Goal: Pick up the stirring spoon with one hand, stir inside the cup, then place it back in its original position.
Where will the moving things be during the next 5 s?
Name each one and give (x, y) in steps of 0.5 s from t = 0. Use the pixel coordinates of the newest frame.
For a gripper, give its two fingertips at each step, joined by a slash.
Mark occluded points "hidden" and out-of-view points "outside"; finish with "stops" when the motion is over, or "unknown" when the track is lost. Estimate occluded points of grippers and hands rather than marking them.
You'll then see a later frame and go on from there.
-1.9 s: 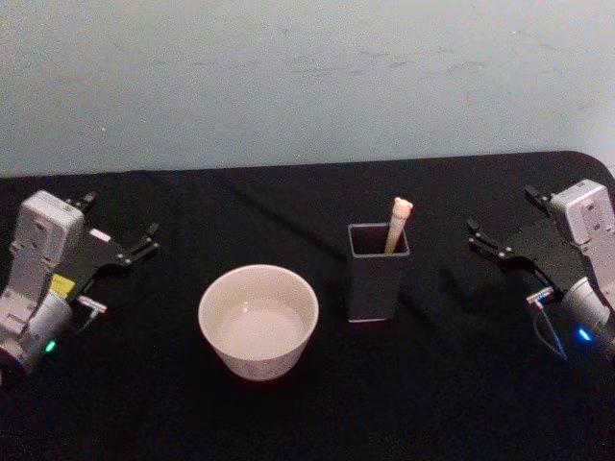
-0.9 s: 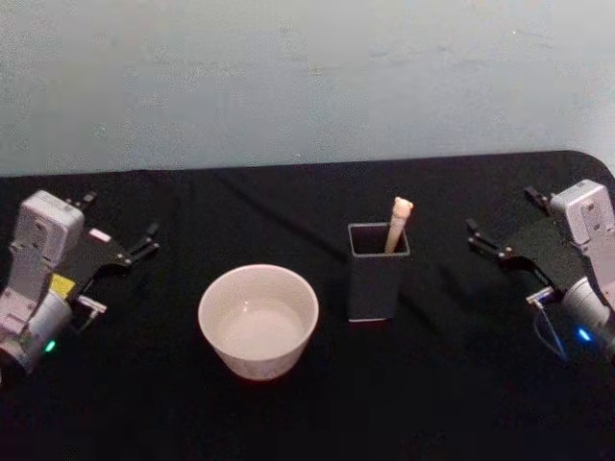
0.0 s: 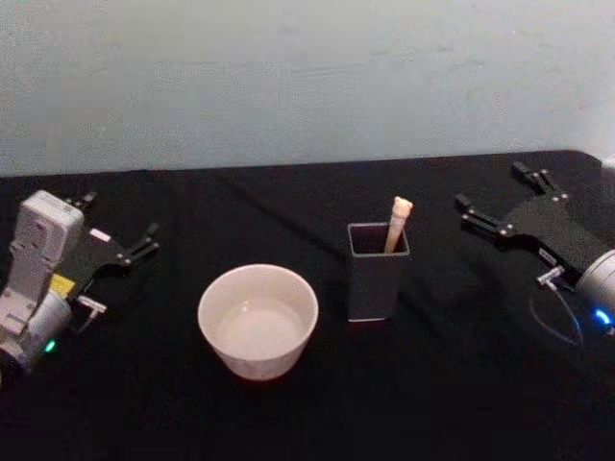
metal spoon with cream bear handle: (388, 253) (388, 253) (388, 253) (388, 253) (388, 253) (388, 253) (388, 253) (389, 252) (390, 252) (388, 248) (393, 211)
robot's right gripper: (462, 200)/(516, 169) (414, 221)/(459, 186) (383, 230)/(424, 197) (378, 226)/(419, 196) (377, 223)/(418, 194) (379, 222)/(417, 194) (387, 215)/(408, 200) (395, 212)/(404, 205) (395, 212)/(404, 205) (392, 210)/(401, 203) (403, 173)/(412, 165)

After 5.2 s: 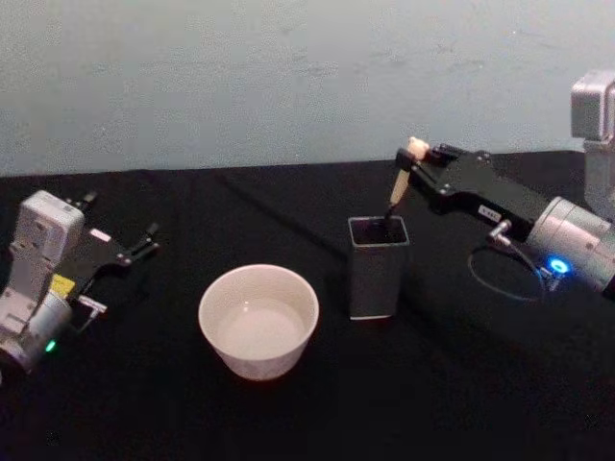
metal spoon with cream bear handle: (395, 197) (387, 156) (348, 163) (301, 209) (277, 250) (264, 277) (252, 305) (255, 295) (267, 270) (280, 283) (263, 300)
robot's right gripper: (405, 152)/(415, 145) (414, 96)/(424, 89) (364, 110)/(373, 103) (305, 164)/(313, 155) (279, 209)/(287, 199) (264, 255)/(271, 243) (241, 280)/(247, 267) (226, 268)/(232, 256) (250, 227)/(257, 216) (270, 242)/(277, 230) (252, 271)/(258, 258)

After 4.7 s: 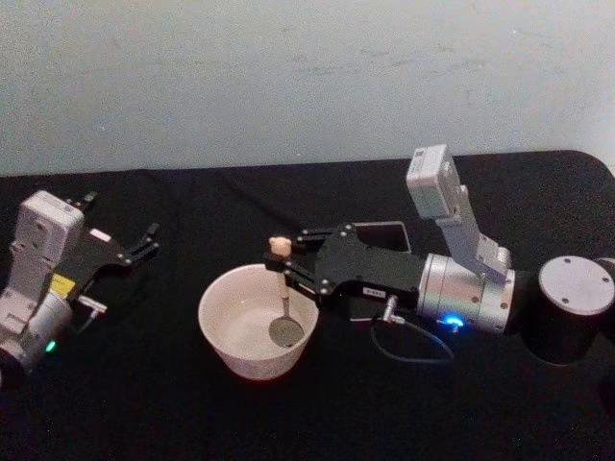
metal spoon with cream bear handle: (284, 293) (249, 304) (241, 285) (240, 283) (242, 293) (245, 303) (240, 289) (254, 265) (268, 283) (268, 294) (265, 285)
robot's right gripper: (271, 254)/(277, 242) (236, 269)/(242, 255) (219, 252)/(225, 240) (238, 227)/(245, 216) (267, 243)/(273, 231) (248, 278)/(254, 264) (219, 256)/(225, 244) (236, 223)/(243, 212) (255, 240)/(262, 228) (241, 281)/(247, 267) (226, 260)/(233, 248)

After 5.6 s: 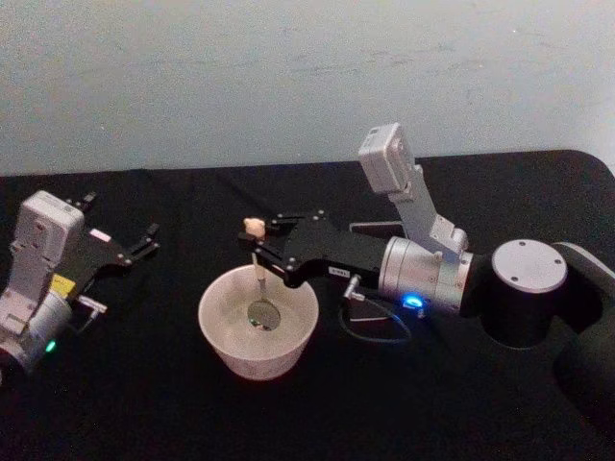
metal spoon with cream bear handle: (260, 275) (267, 261) (291, 221) (321, 175) (361, 151) (388, 165) (390, 186) (387, 211) (385, 236) (386, 247) (388, 248)
robot's right gripper: (247, 236)/(254, 225) (255, 221)/(263, 211) (267, 180)/(276, 171) (313, 119)/(323, 112) (373, 95)/(383, 89) (397, 113)/(407, 107) (396, 135)/(406, 129) (390, 163)/(399, 156) (386, 193)/(395, 186) (388, 205)/(398, 199) (393, 208)/(402, 202)

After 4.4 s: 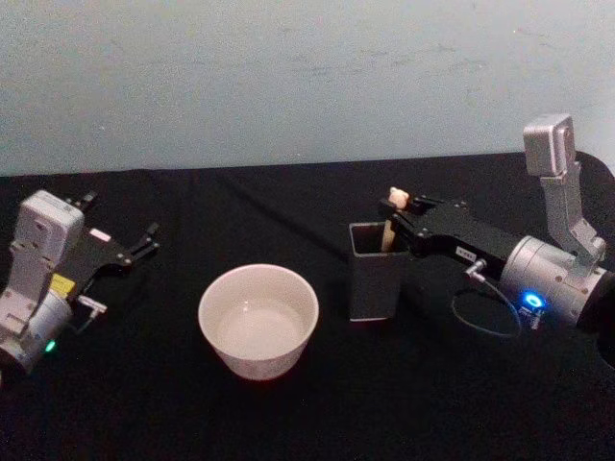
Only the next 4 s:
robot's right gripper: (388, 204)/(397, 198) (392, 208)/(402, 202) (393, 207)/(402, 201) (386, 208)/(405, 197) (376, 214)/(414, 192) (410, 128)/(462, 103) (451, 158)/(509, 131) (444, 213)/(499, 190) (444, 211)/(499, 188)

